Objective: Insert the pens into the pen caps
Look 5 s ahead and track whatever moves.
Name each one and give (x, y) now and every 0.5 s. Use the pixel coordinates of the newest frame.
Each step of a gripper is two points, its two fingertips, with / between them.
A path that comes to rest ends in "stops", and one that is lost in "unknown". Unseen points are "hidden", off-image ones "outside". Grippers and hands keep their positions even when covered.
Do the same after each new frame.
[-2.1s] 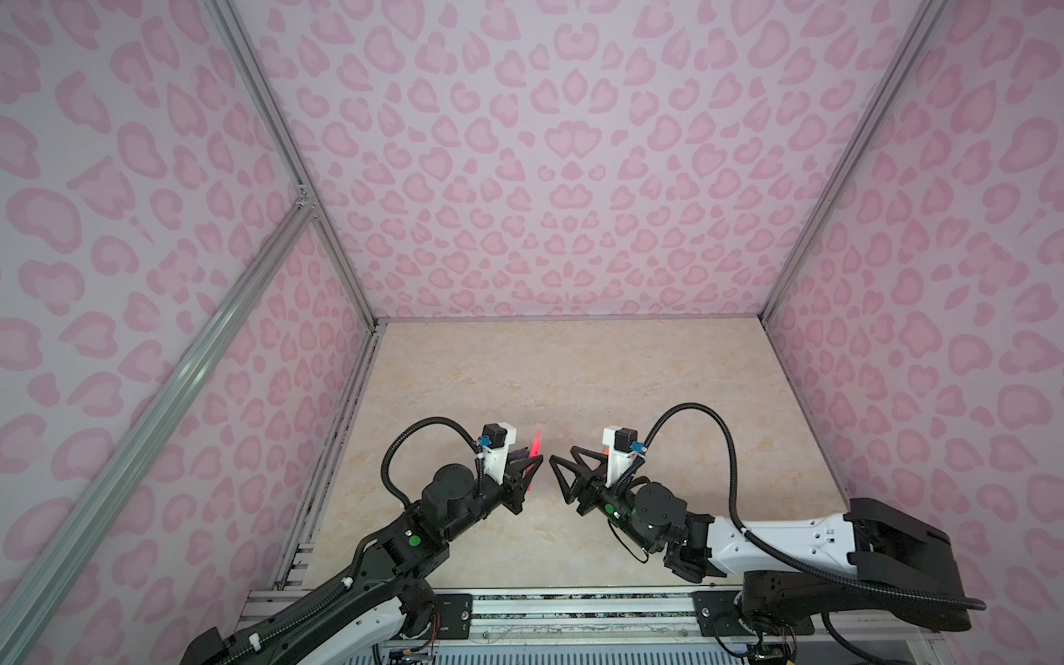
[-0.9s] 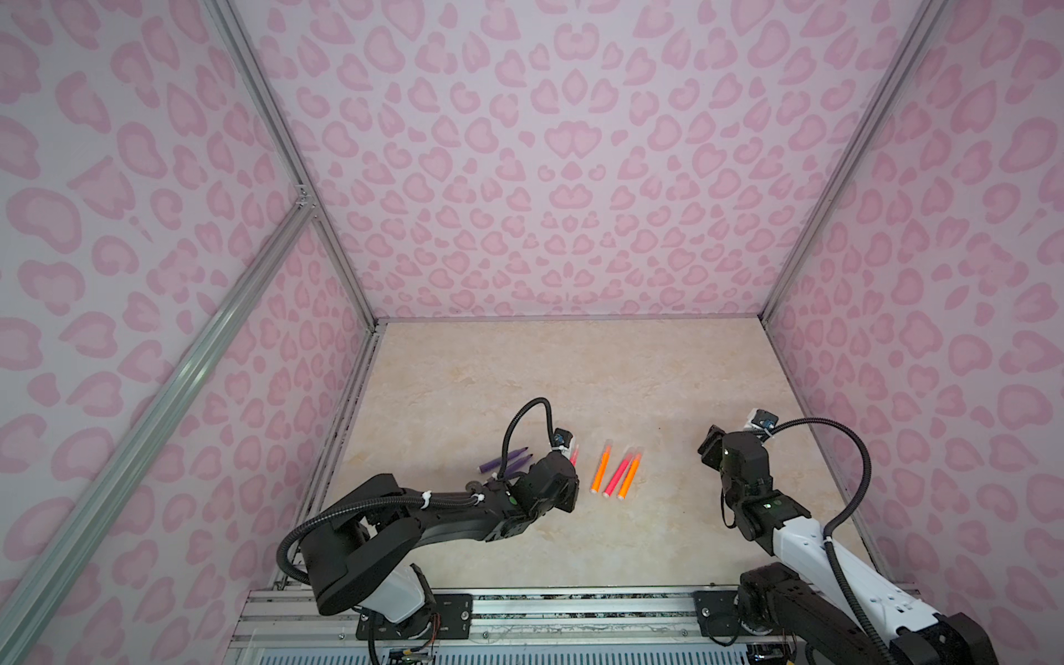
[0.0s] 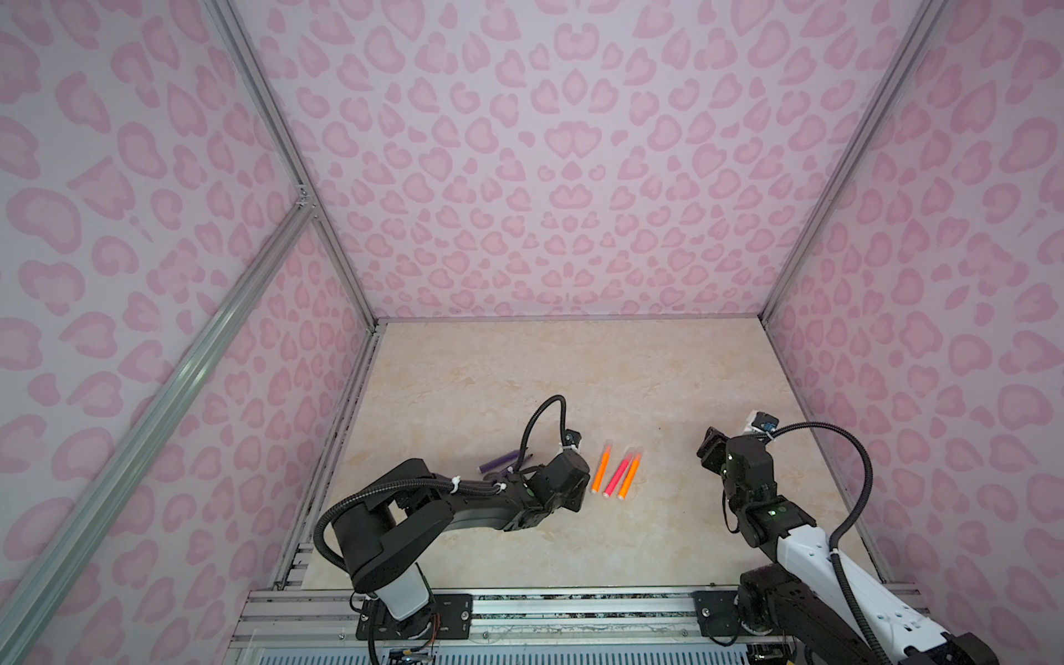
purple pen: (510, 467) (510, 467) hidden hidden hidden hidden hidden hidden hidden (539, 474) (533, 474)
robot's left gripper: (569, 475)/(581, 480) (512, 465)/(547, 473) (504, 463)/(533, 467) (504, 467)/(533, 471) (504, 466)/(531, 471) (513, 467)/(534, 471) (523, 467)/(537, 470) (525, 470)/(534, 473) (528, 474)/(533, 476) stops
robot's right gripper: (710, 430)/(738, 444) (708, 432)/(737, 446) (709, 430)/(738, 444) (709, 431)/(738, 445) (708, 432)/(737, 446) (708, 432)/(737, 446) (708, 432)/(737, 446) (708, 431)/(737, 445) (708, 431)/(737, 445) (621, 449)/(646, 449) (539, 467)/(561, 463)

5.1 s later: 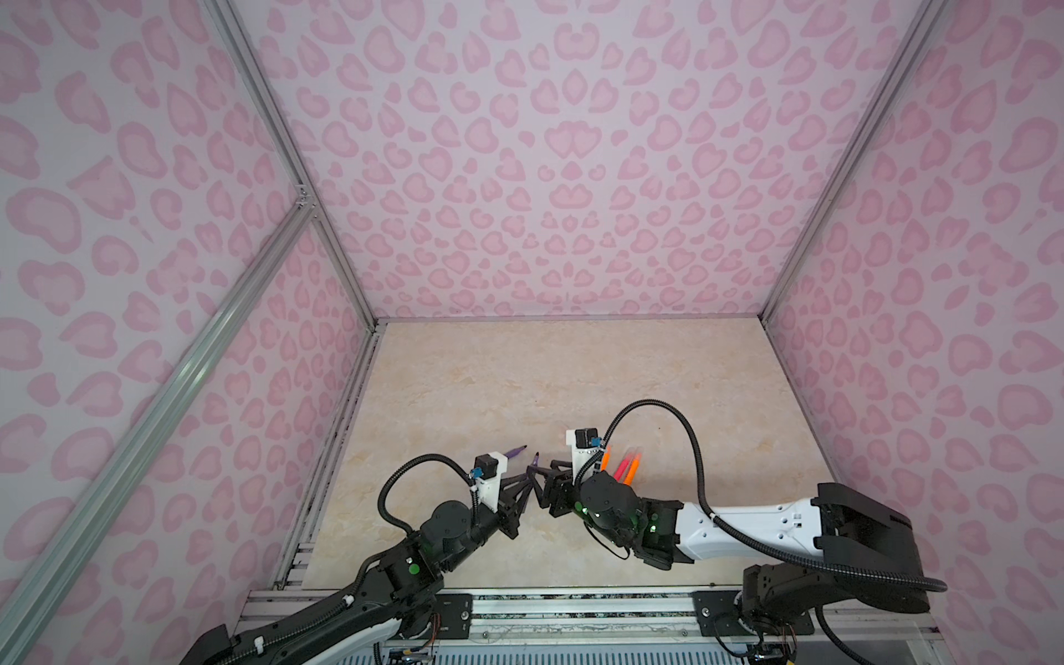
purple pen: (530, 474) (525, 479) (525, 480) (524, 481) (522, 482) (510, 474) (497, 465) stops
robot's left gripper: (530, 477)/(534, 480) (524, 481)/(528, 484) (526, 483)/(530, 486) (524, 482)/(531, 487) (529, 485)/(532, 487) (514, 474)/(519, 476) (495, 469)/(500, 469) stops
robot's right gripper: (528, 469)/(551, 464) (520, 468)/(535, 465) (520, 465)/(525, 464) (521, 466)/(525, 465) (519, 465)/(524, 464) (522, 463)/(543, 459) (561, 434)/(581, 436) (567, 431)/(586, 432) (563, 435)/(580, 435) stops

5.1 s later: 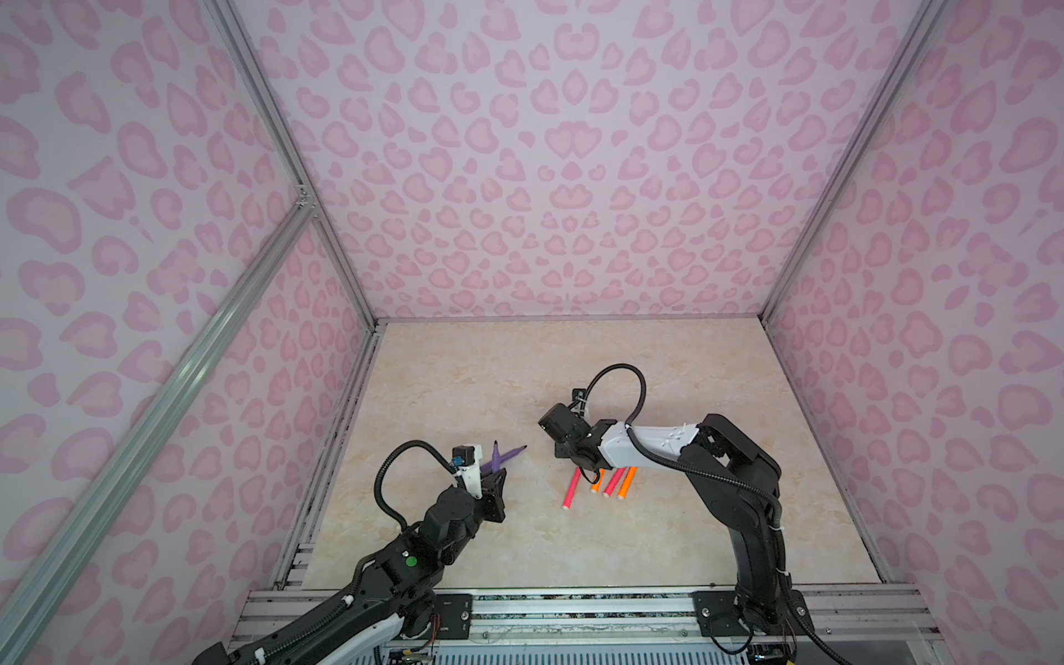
purple pen: (494, 462) (497, 462) (534, 477) (550, 479) (551, 479) (548, 479) (546, 479) (544, 482) stops
clear pen cap: hidden hidden hidden (580, 439) (571, 438) (556, 436) (549, 446) (546, 453) (543, 462) stops
robot's left gripper: (499, 469)/(504, 470) (501, 471)/(506, 471) (536, 486)/(541, 489) (556, 490)/(561, 493) (552, 487)/(556, 490) (552, 487)/(556, 490) (551, 486)/(555, 490) (549, 486)/(554, 490) stops
robot's right gripper: (570, 436)/(579, 437) (574, 437)/(580, 437) (593, 433)/(597, 434) (590, 431)/(595, 432) (567, 434)/(571, 434) (556, 431)/(560, 431) (550, 442)/(553, 442) (546, 452)/(550, 451) (543, 459)/(546, 459) (534, 468)/(546, 463) (539, 455)/(558, 448)

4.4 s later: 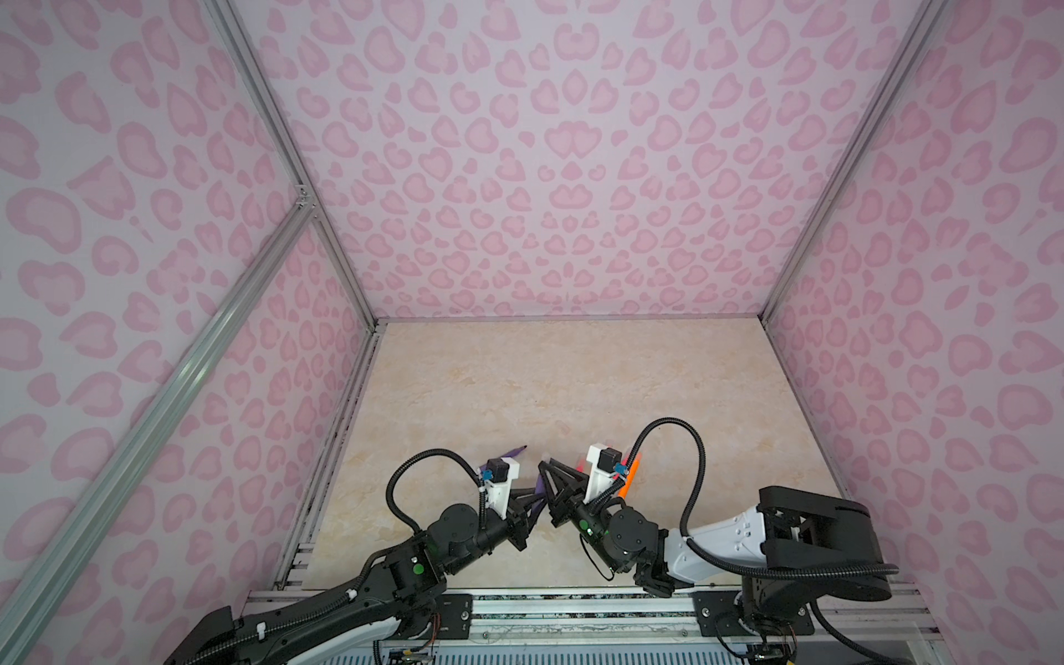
robot's right gripper: (540, 465)/(547, 462) (536, 458)/(555, 451) (536, 430)/(557, 428) (526, 436)/(540, 434) (529, 440)/(534, 440) (533, 449)/(536, 448) (532, 457)/(534, 456) (539, 458)/(540, 455) (546, 466)/(554, 451) (542, 450)/(555, 438) (544, 437)/(551, 434)

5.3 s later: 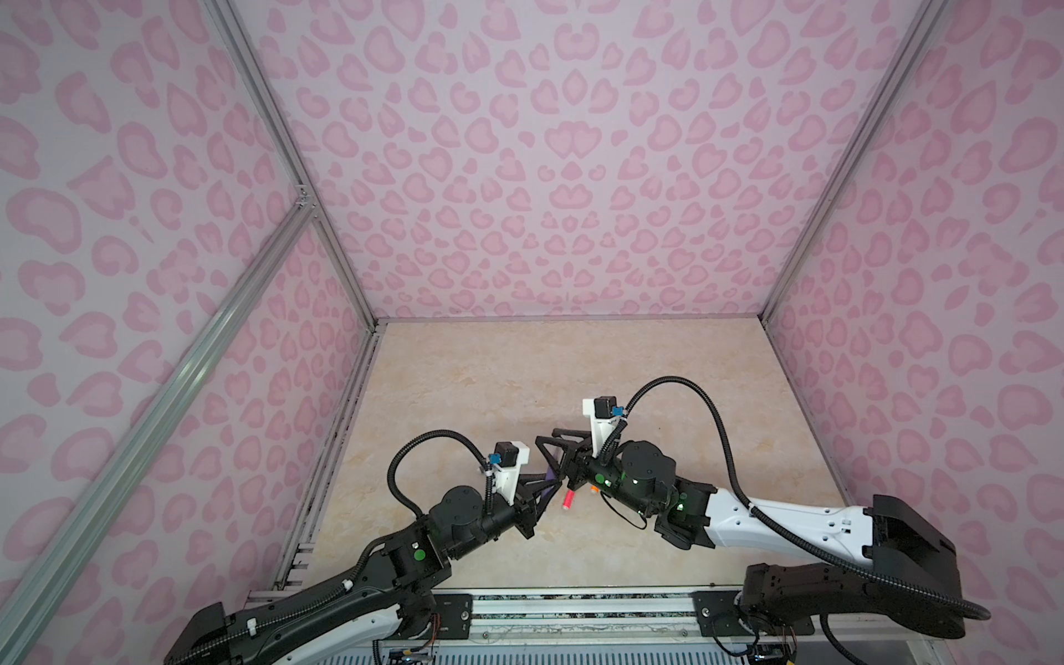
purple pen: (549, 475) (549, 475) (549, 474) (547, 470) (547, 469) (545, 474) (538, 452) (542, 464) hidden hidden hidden
clear pen cap: (555, 452) (555, 451) (555, 451) (554, 447) (555, 446) (554, 451) (543, 431) (549, 446) hidden hidden hidden
robot's left gripper: (556, 477)/(561, 481) (556, 476)/(560, 480) (556, 476)/(560, 480) (550, 470)/(555, 473) (550, 467)/(555, 471) (550, 470)/(554, 475) (545, 446)/(550, 449) (545, 474)/(550, 476) (558, 472)/(563, 474) (558, 475)/(575, 482) (491, 461)/(522, 464)
robot's right gripper: (537, 440)/(552, 433) (541, 434)/(556, 428) (546, 430)/(550, 428) (545, 433)/(548, 432) (547, 435)/(551, 433) (544, 439)/(547, 437) (549, 453)/(563, 445) (646, 423)/(668, 427) (725, 439)/(752, 454) stops

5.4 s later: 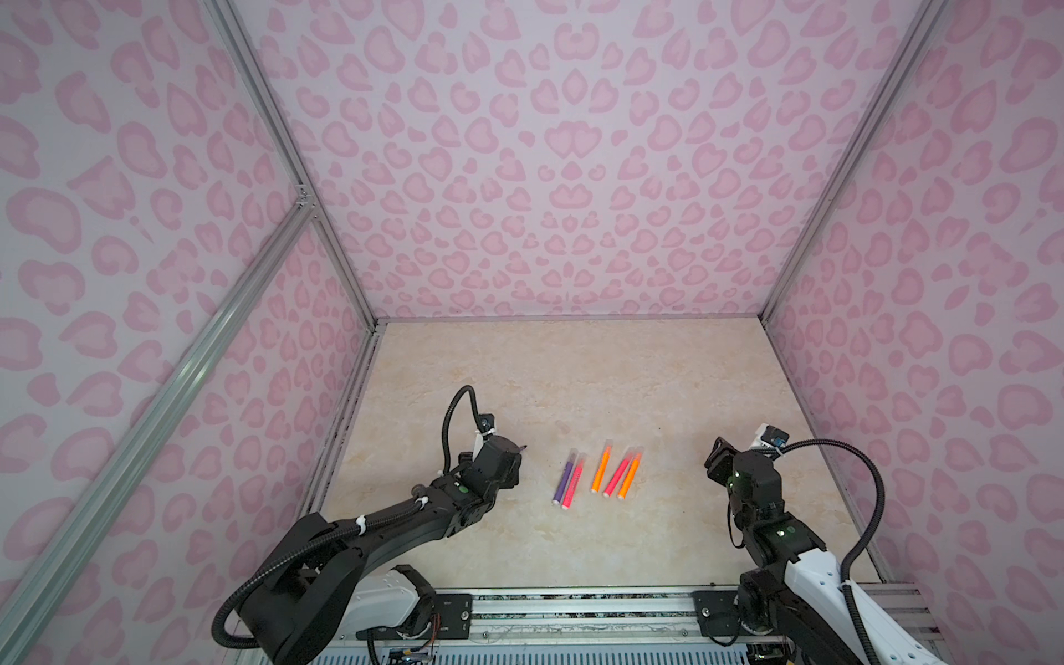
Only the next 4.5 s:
purple pen: (504, 459) hidden hidden hidden hidden hidden hidden (527, 469) stops
robot's left gripper: (479, 455)/(510, 455) (496, 458)/(522, 460) (516, 467)/(532, 470) (511, 458)/(525, 459) (517, 458)/(527, 459) (517, 462)/(527, 463) (519, 467)/(525, 468) (531, 477)/(535, 480) stops
robot's right gripper: (718, 440)/(744, 454) (717, 439)/(743, 453) (718, 439)/(743, 452) (718, 439)/(743, 452) (717, 439)/(743, 452) (717, 439)/(743, 452) (700, 439)/(725, 451) (571, 461)/(591, 459) (517, 469)/(536, 464) (515, 466)/(525, 464)

